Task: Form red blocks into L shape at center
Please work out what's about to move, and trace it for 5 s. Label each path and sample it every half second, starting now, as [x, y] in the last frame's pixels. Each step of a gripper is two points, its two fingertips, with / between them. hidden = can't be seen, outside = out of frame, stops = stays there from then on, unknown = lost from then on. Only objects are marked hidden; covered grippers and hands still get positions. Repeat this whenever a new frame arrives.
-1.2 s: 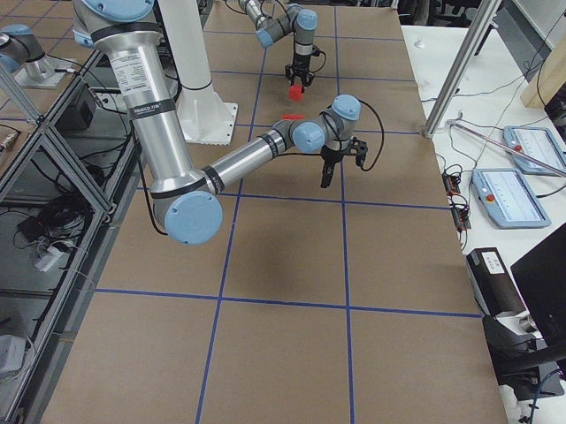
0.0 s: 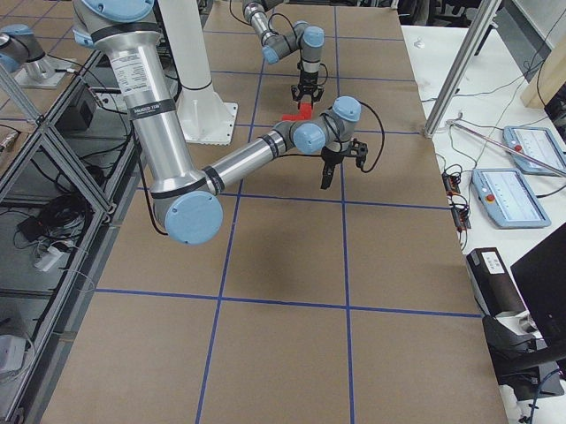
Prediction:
robot's left gripper: [298, 107]/[310, 108] [298, 108]/[310, 108] [295, 110]/[306, 110] [293, 111]/[304, 111] [291, 111]/[302, 112] [291, 111]/[302, 112] [289, 110]/[306, 111] [288, 108]/[307, 109] [282, 88]/[301, 91] [284, 58]/[299, 62] [297, 28]/[307, 34]
robot's right gripper: [326, 169]/[323, 188] [326, 168]/[323, 187] [326, 169]/[323, 187] [326, 168]/[323, 187] [326, 168]/[324, 187] [326, 168]/[324, 187] [326, 168]/[324, 187] [326, 168]/[324, 187] [328, 169]/[325, 188] [337, 182]/[334, 203] [341, 207]/[339, 233]

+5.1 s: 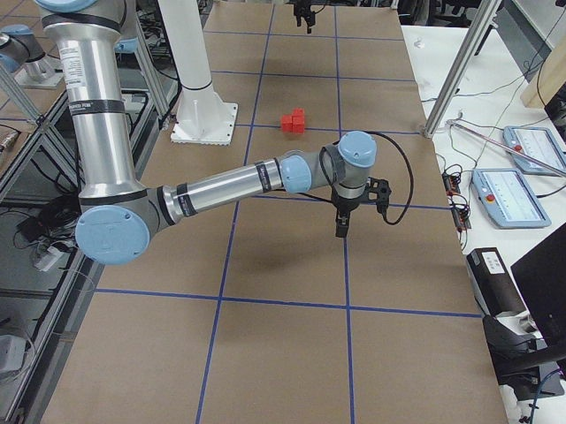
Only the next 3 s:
robot's left gripper: [300, 22]/[308, 29] [309, 3]/[313, 10] outside/[314, 0] outside outside stops
robot's right gripper: [340, 212]/[338, 239] [323, 237]/[324, 266] [319, 249]/[324, 278] [321, 252]/[327, 282] [324, 251]/[330, 280] [322, 253]/[328, 283] [322, 256]/[327, 285]

